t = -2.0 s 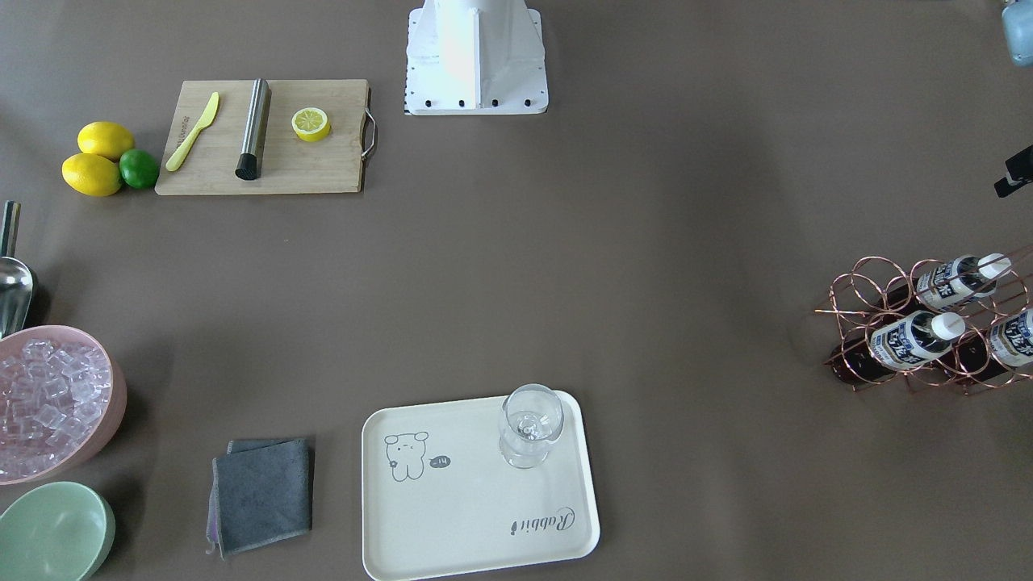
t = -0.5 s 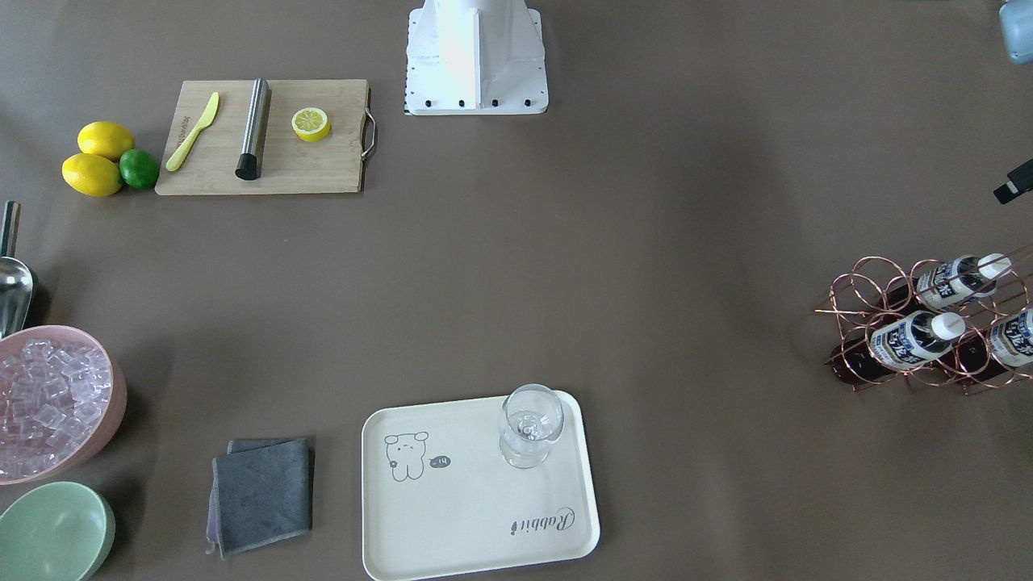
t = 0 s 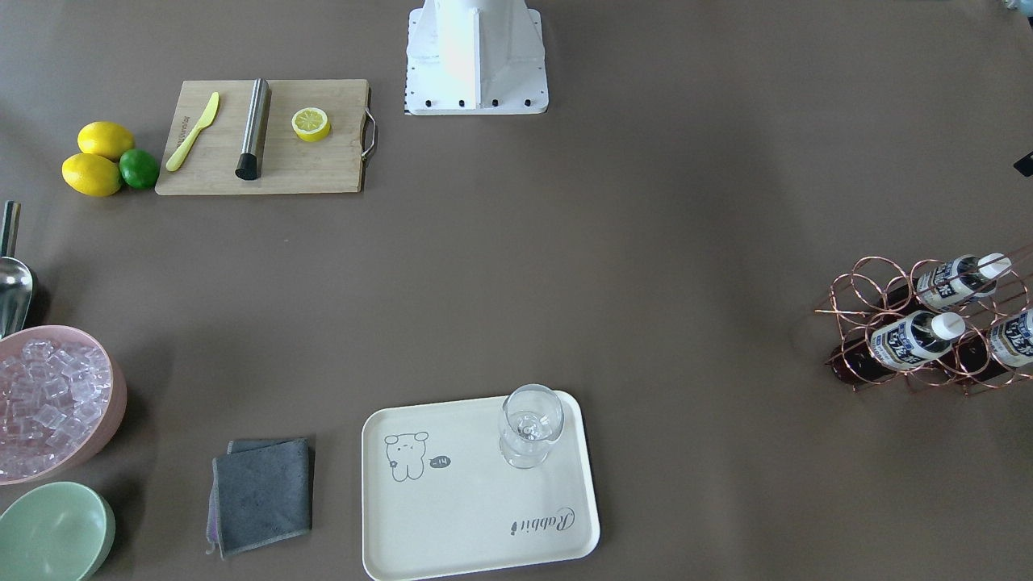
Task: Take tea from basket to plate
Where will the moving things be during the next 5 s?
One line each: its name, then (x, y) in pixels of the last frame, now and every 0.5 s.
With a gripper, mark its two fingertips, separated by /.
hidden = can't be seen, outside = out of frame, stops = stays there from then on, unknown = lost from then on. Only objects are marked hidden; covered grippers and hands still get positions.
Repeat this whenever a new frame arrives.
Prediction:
copper wire basket: (936, 320) (936, 320) (936, 320) (936, 320) (936, 320) (936, 320) (934, 306) (882, 255) (810, 203) (703, 169) (638, 157)
tea bottle with white cap: (897, 347) (897, 347) (898, 347) (899, 347) (900, 347) (901, 347) (897, 337) (840, 292) (764, 242) (657, 203) (590, 191)
tea bottle with white cap: (944, 284) (944, 284) (944, 284) (944, 284) (944, 284) (944, 284) (942, 272) (886, 219) (812, 164) (711, 130) (646, 119)
tea bottle with white cap: (1004, 344) (1004, 344) (1004, 344) (1004, 344) (1004, 344) (1004, 344) (1004, 331) (957, 276) (889, 220) (777, 191) (711, 177)
robot's left gripper: outside outside outside outside outside outside outside outside (911, 84)/(925, 98) (746, 37)/(756, 51) (660, 29)/(669, 44)
robot's right gripper: outside outside outside (2, 261)/outside (140, 272)/(74, 302) (170, 278)/(106, 310) (170, 279)/(105, 311) (169, 278)/(105, 311) (173, 277)/(109, 310) (183, 256)/(118, 293) (179, 245)/(112, 284)

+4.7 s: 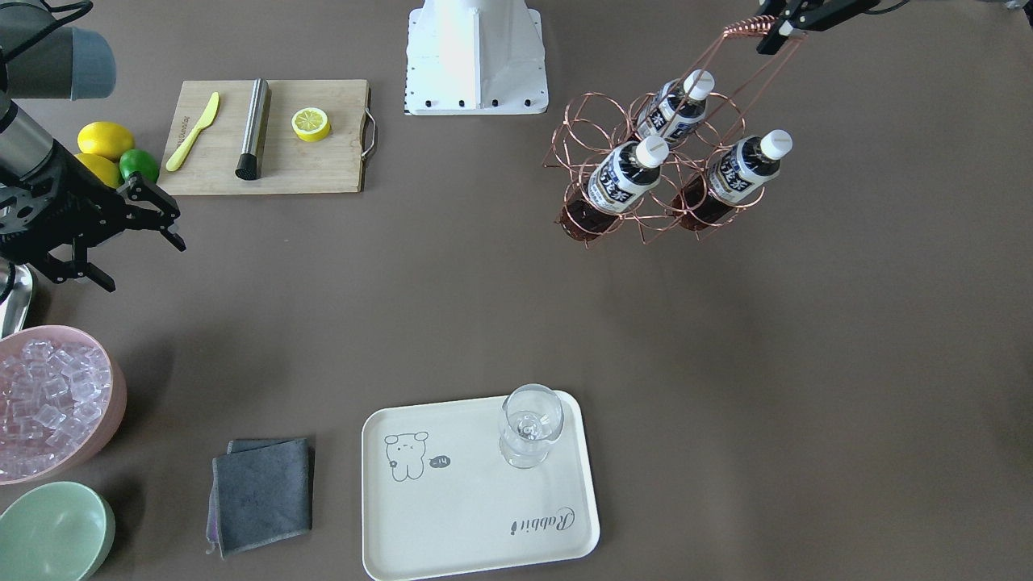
copper wire basket: (659, 155) (624, 158) (591, 163) (561, 176) (532, 189) (521, 198) (526, 200) (512, 205) (501, 208) stops
tea bottle with white cap: (613, 187) (573, 193) (534, 200) (503, 211) (473, 221) (460, 229) (463, 232) (450, 237) (439, 241) stops
tea bottle with white cap: (670, 116) (629, 121) (589, 128) (561, 143) (533, 159) (522, 167) (524, 168) (510, 174) (499, 179) stops
tea bottle with white cap: (731, 179) (697, 176) (663, 175) (630, 193) (598, 211) (586, 220) (590, 219) (574, 224) (562, 228) stops
robot's left gripper: (702, 30)/(711, 45) (650, 28)/(659, 43) (606, 46)/(614, 62) (585, 81)/(592, 97) (547, 99)/(551, 115) (519, 101)/(522, 117) (496, 109)/(499, 125) (495, 112)/(498, 127) (495, 120)/(498, 136) (494, 119)/(497, 135) (486, 117)/(489, 133)
robot's right gripper: (182, 247)/(117, 285) (174, 245)/(108, 284) (172, 250)/(106, 289) (172, 252)/(106, 290) (174, 252)/(109, 290) (173, 250)/(109, 289) (171, 250)/(107, 288) (170, 251)/(106, 289) (169, 253)/(105, 291) (169, 264)/(107, 303) (171, 267)/(111, 308)

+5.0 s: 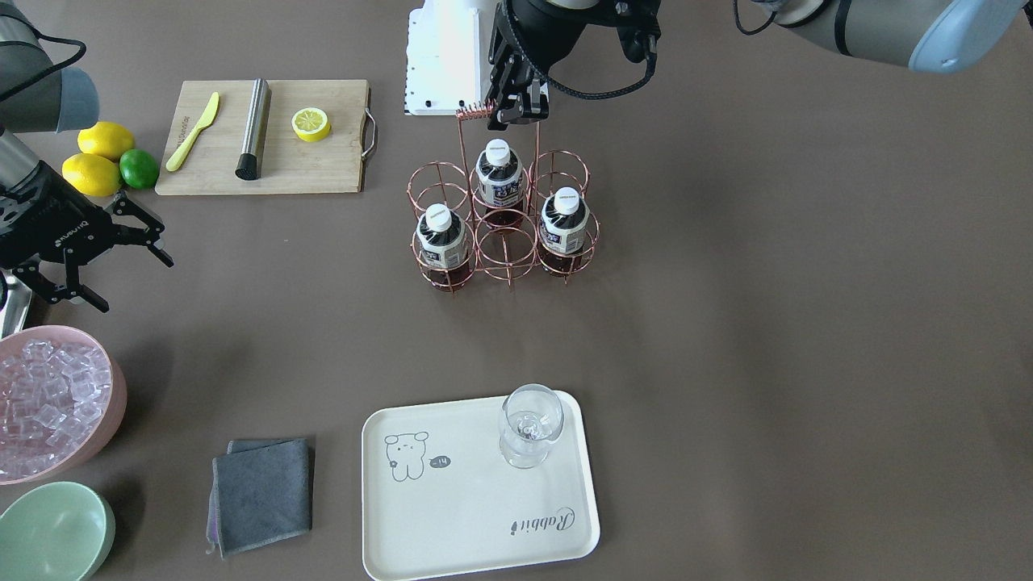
copper wire basket: (502, 211) (489, 209) (478, 207) stops
tea bottle with white cap: (441, 245) (429, 240) (418, 236) stops
tea bottle with white cap: (499, 182) (488, 180) (478, 178) stops
tea bottle with white cap: (563, 229) (550, 228) (539, 228) stops
robot's right gripper: (170, 267)/(110, 308) (189, 268)/(130, 310) (205, 259)/(146, 305) (262, 236)/(207, 290) (337, 188)/(289, 246) (390, 145)/(349, 203) (399, 152)/(358, 206) (401, 181)/(361, 228) (427, 181)/(387, 227) (436, 178)/(398, 222) (432, 184)/(398, 222)

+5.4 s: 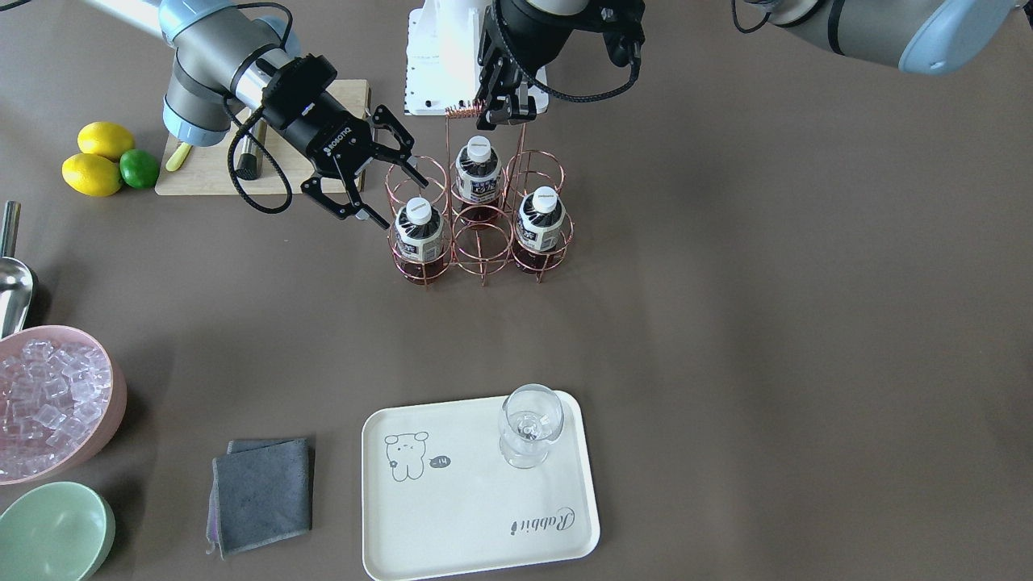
copper wire basket: (479, 207) (479, 207) (479, 207) (479, 207) (479, 208) (479, 208) (479, 208) (479, 208) (478, 207) (487, 207) (557, 214)
tea bottle with white cap: (420, 237) (420, 237) (420, 237) (419, 238) (418, 236) (417, 231) (411, 216) (386, 227) (357, 244) (329, 267) (314, 333)
tea bottle with white cap: (478, 178) (478, 178) (478, 178) (476, 178) (475, 179) (476, 179) (475, 179) (477, 179) (479, 178) (489, 178) (556, 183)
tea bottle with white cap: (541, 228) (541, 228) (541, 228) (541, 227) (541, 226) (541, 226) (541, 226) (542, 226) (543, 227) (553, 228) (627, 230)
robot's left gripper: (478, 118)/(481, 134) (478, 118)/(481, 134) (478, 118)/(481, 133) (478, 119)/(481, 134) (478, 119)/(481, 134) (478, 118)/(481, 134) (478, 118)/(481, 133) (478, 118)/(481, 134) (479, 114)/(482, 129) (534, 91)/(539, 106) (625, 82)/(633, 98)
robot's right gripper: (425, 190)/(390, 228) (427, 196)/(393, 231) (433, 202)/(399, 237) (436, 208)/(409, 236) (433, 212)/(416, 230) (429, 202)/(413, 220) (419, 185)/(402, 204) (405, 165)/(385, 186) (370, 156)/(346, 178) (330, 214)/(302, 236) (284, 310)/(251, 330)

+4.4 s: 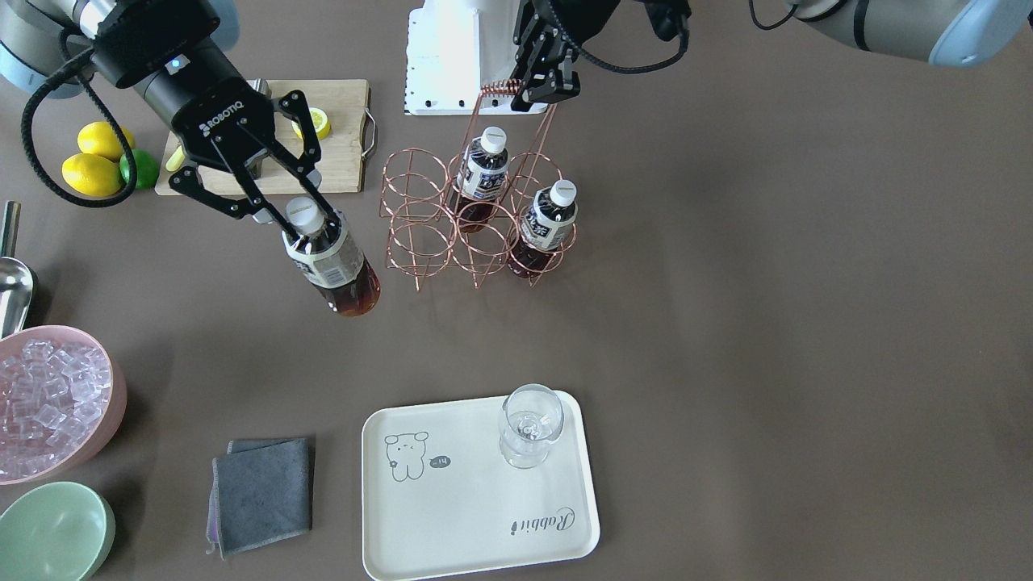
copper wire basket: (478, 207) (548, 213) (619, 220) (701, 226) (791, 231) (885, 249) (934, 280) (955, 321) (975, 364) (983, 380) (971, 399)
tea bottle with white cap: (331, 258) (316, 324) (302, 390) (305, 444) (322, 488) (368, 470) (391, 464) (400, 461) (408, 454) (414, 449) (417, 450)
tea bottle with white cap: (481, 178) (548, 182) (614, 187) (698, 193) (793, 200) (891, 218) (947, 247) (971, 288) (991, 334) (998, 349) (987, 364)
tea bottle with white cap: (544, 228) (617, 230) (691, 232) (774, 240) (865, 253) (954, 280) (1000, 317) (1015, 361) (1026, 408) (1031, 419) (1028, 431)
robot's left gripper: (524, 94)/(528, 110) (611, 81)/(619, 96) (737, 96)/(747, 112) (881, 111)/(890, 127) (996, 116)/(1004, 133) outside outside outside outside outside outside
robot's right gripper: (335, 204)/(308, 225) (288, 297)/(256, 317) (280, 398)/(244, 417) (291, 475)/(254, 491) (326, 487)/(292, 500) (368, 464)/(336, 475) (383, 460)/(352, 471) (401, 453)/(371, 463) (409, 445)/(380, 455) (425, 428)/(376, 445) (441, 398)/(360, 428)

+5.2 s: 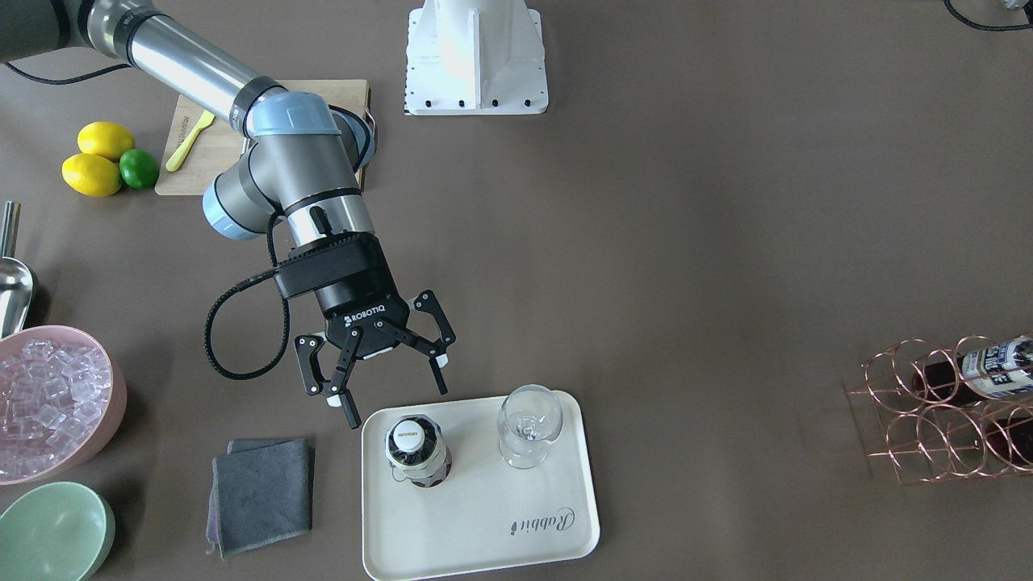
copper wire basket: (964, 408) (943, 401) stops
tea bottle with white cap: (980, 371) (959, 364) stops
robot's right gripper: (432, 382)/(351, 416) (330, 351)/(247, 393) (189, 335)/(111, 377) (34, 293)/outside outside outside outside outside outside outside outside

